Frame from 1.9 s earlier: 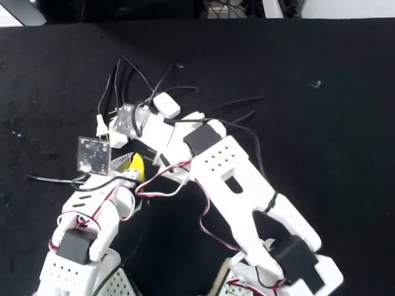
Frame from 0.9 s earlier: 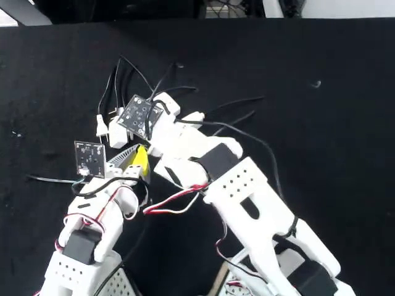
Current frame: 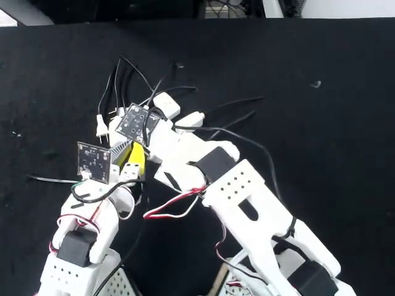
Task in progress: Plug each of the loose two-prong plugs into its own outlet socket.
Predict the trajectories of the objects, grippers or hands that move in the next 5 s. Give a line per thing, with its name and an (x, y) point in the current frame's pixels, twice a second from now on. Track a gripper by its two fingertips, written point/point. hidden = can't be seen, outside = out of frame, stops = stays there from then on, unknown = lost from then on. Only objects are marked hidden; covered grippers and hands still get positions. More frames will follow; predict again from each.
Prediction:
white two-prong plug with black cord: (153, 158) hidden hidden hidden hidden hidden (158, 158) (157, 161) hidden (106, 165) hidden
left gripper: (131, 141)/(136, 142) (136, 145)/(141, 147) (141, 150)/(147, 152) (140, 149)/(145, 151) (140, 147)/(145, 149) (141, 146)/(146, 147) (127, 148)/(131, 149) (62, 162)/(67, 162) (49, 182)/(54, 182) (46, 185)/(51, 185) (38, 191)/(42, 189)
right gripper: (152, 162)/(156, 154) (153, 163)/(157, 155) (154, 164)/(159, 156) (154, 163)/(159, 155) (155, 162)/(159, 154) (156, 161)/(160, 153) (156, 162)/(160, 154) (149, 165)/(153, 157) (118, 167)/(121, 159) (105, 172)/(107, 164) (108, 180)/(110, 172)

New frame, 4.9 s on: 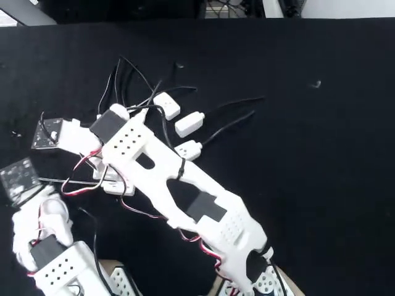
white two-prong plug with black cord: hidden hidden hidden hidden hidden hidden (163, 169) (168, 188) (171, 195) (173, 193) hidden
left gripper: (39, 189)/(44, 188) (33, 196)/(37, 194) (30, 199)/(35, 197) (30, 199)/(35, 197) (30, 199)/(35, 197) (30, 199)/(35, 197) (30, 199)/(35, 197) (30, 199)/(35, 197) (30, 199)/(35, 197) (30, 199)/(35, 197) (61, 179)/(66, 179)
right gripper: (107, 179)/(109, 171) (110, 183)/(112, 175) (111, 184)/(113, 176) (111, 183)/(113, 175) (111, 180)/(113, 172) (130, 172)/(132, 164) (162, 173)/(165, 165) (168, 192)/(171, 184) (171, 199)/(175, 191) (173, 198)/(176, 190) (171, 192)/(175, 184)

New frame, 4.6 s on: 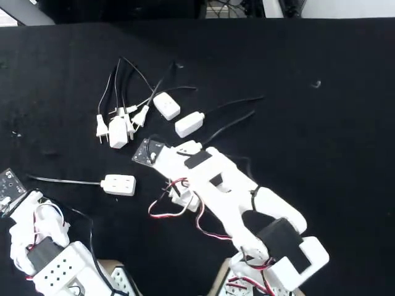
white two-prong plug with black cord: (173, 193) hidden hidden hidden hidden hidden hidden (160, 162) hidden hidden hidden
left gripper: (30, 199)/(35, 197) (69, 174)/(74, 174) (107, 150)/(112, 151) (132, 136)/(137, 137) (135, 136)/(140, 137) (138, 136)/(143, 137) (131, 138)/(135, 139) (61, 153)/(67, 152) (46, 174)/(51, 173) (45, 188)/(50, 187) (45, 188)/(50, 187)
right gripper: (173, 197)/(177, 189) (170, 190)/(174, 182) (168, 184)/(172, 176) (165, 178)/(170, 170) (164, 173)/(168, 165) (163, 168)/(167, 160) (161, 165)/(166, 157) (159, 166)/(163, 158) (134, 172)/(137, 164) (112, 177)/(114, 169) (108, 180)/(110, 172)

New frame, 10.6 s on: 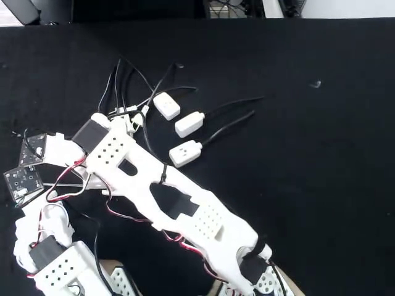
white outlet socket with black cord: (118, 186) (117, 186) (114, 186) (109, 186) (105, 186) (106, 186) (108, 186) (110, 186) (114, 185) (119, 184) (119, 184)
left gripper: (41, 191)/(46, 190) (41, 191)/(46, 190) (41, 191)/(46, 190) (41, 191)/(46, 190) (41, 191)/(46, 190) (38, 193)/(42, 192) (33, 196)/(38, 194) (31, 197)/(36, 195) (38, 194)/(42, 192) (44, 191)/(49, 190) (45, 191)/(50, 189)
right gripper: (109, 187)/(110, 179) (110, 187)/(112, 179) (107, 187)/(108, 179) (102, 188)/(104, 180) (98, 188)/(100, 180) (100, 188)/(102, 180) (103, 188)/(104, 180) (105, 188)/(107, 180) (110, 185)/(112, 177) (116, 182)/(119, 171) (129, 168)/(135, 152)

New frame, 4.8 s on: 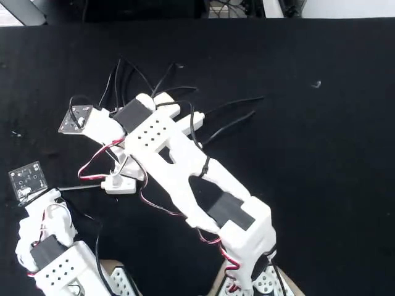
white outlet socket with black cord: (119, 184) (119, 184) (119, 185) (118, 185) (118, 185) (119, 192) (120, 199) (122, 207) (117, 198) (113, 189) (109, 183)
white two-prong plug with black cord: (115, 179) (115, 180) (115, 181) hidden (113, 182) (114, 192) (115, 201) (117, 211) (116, 205) (115, 199) (114, 195)
left gripper: (45, 191)/(50, 189) (45, 191)/(50, 189) (44, 191)/(49, 190) (41, 192)/(46, 191) (41, 192)/(46, 191) (32, 199)/(37, 197) (23, 206)/(28, 203) (15, 212)/(19, 209) stops
right gripper: (118, 183)/(123, 166) (145, 146)/(153, 131) (148, 145)/(156, 131) (113, 199)/(117, 183) (112, 187)/(116, 172) (113, 195)/(116, 182) (114, 203)/(117, 191) (115, 212)/(117, 201) (115, 202)/(117, 192) (115, 193)/(117, 184) (114, 186)/(116, 177)

